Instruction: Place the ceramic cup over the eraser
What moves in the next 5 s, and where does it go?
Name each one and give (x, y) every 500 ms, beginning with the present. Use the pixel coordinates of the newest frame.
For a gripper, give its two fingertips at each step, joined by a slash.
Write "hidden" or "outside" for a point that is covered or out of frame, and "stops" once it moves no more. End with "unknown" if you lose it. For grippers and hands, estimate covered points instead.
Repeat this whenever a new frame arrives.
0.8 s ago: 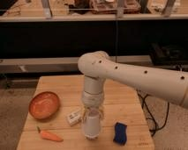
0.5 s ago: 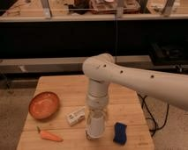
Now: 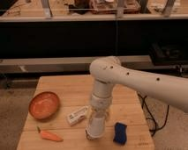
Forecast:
white ceramic cup: (96, 126) (96, 125) (97, 125) (97, 124) (97, 124) (98, 124) (98, 123) (99, 123) (99, 122) (95, 128) (96, 135)
robot's right gripper: (98, 122)/(96, 122) (92, 120)/(91, 120) (93, 122)/(91, 122) (98, 128)/(94, 128) (101, 119)/(96, 120) (102, 120)/(96, 121) (103, 118)/(97, 119) (102, 117)/(96, 118) (101, 117)/(94, 119) (105, 121)/(86, 128) (109, 126)/(87, 135)

